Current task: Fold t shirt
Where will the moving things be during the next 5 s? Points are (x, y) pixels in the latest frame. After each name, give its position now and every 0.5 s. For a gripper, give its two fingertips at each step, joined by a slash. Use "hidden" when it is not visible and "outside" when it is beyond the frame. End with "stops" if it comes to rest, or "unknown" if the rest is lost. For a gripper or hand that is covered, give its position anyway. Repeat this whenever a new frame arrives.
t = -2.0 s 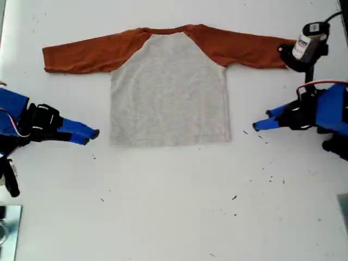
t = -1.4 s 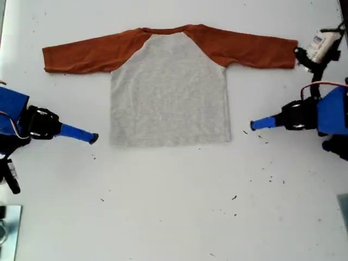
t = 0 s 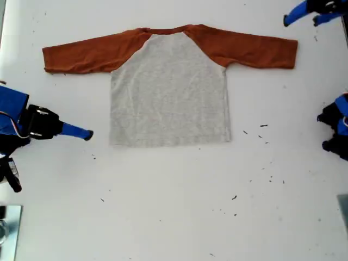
grey shirt with orange sleeves: (170, 80) (174, 78) (178, 76) (167, 82) (164, 83) (164, 83) (164, 83) (164, 83) (164, 83) (166, 84) (169, 85)
robot's left gripper: (89, 137)/(89, 137) (90, 137)/(90, 137) (90, 136)/(90, 136) (90, 136)/(90, 136) (91, 133)/(91, 133) (93, 129)/(93, 129) (85, 126)/(85, 126) (66, 64)/(82, 48) (48, 49)/(62, 33) (64, 60)/(67, 58) (103, 28)/(104, 28)
robot's right gripper: (319, 17)/(297, 16) (305, 43)/(290, 43) (312, 11)/(309, 11) (213, 48)/(210, 48) (211, 71)/(208, 71) (275, 107)/(272, 107) (277, 109)/(275, 110) (273, 107)/(271, 107) stops

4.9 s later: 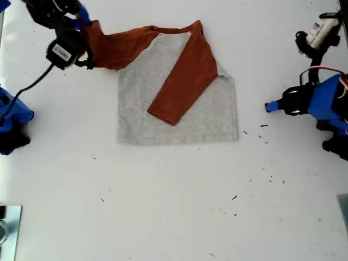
grey shirt with orange sleeves: (167, 84) (177, 90) (177, 90) (177, 90) (177, 90) (177, 90) (176, 93) (176, 97) (174, 108) (171, 121) (169, 132)
robot's left gripper: (90, 30)/(91, 30) (179, 72)/(195, 73) (114, 80)/(118, 80) (88, 107)/(88, 107) (108, 136)/(113, 136) (115, 134)/(132, 136) (127, 132)/(128, 132) (130, 136)/(131, 136) (124, 172)/(125, 172) stops
robot's right gripper: (272, 107)/(270, 107) (272, 107)/(270, 107) (272, 107)/(270, 107) (278, 107)/(276, 107) (244, 105)/(239, 106) (240, 117)/(222, 121) (239, 123)/(233, 124) (237, 122)/(235, 123) (245, 146)/(242, 147) (241, 136)/(224, 141) (237, 162)/(220, 166)

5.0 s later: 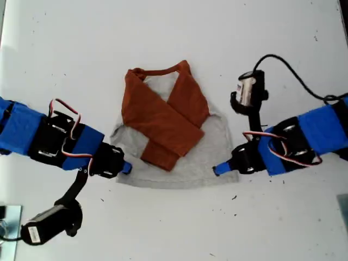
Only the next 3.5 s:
grey shirt with orange sleeves: (169, 132) (169, 132) (175, 128) (174, 126) (168, 89) (166, 77) stops
robot's left gripper: (127, 171)/(127, 171) (127, 170)/(128, 170) (129, 167)/(129, 168) (130, 172)/(130, 172) (105, 56)/(115, 50) (96, 96)/(99, 93) (92, 130)/(93, 130) (93, 126)/(97, 126)
robot's right gripper: (237, 162)/(220, 166) (228, 166)/(226, 167) (242, 155)/(239, 156) (236, 154)/(234, 155) (249, 46)/(233, 41) (265, 87)/(247, 83) (269, 123)/(267, 122) (269, 123)/(267, 123)

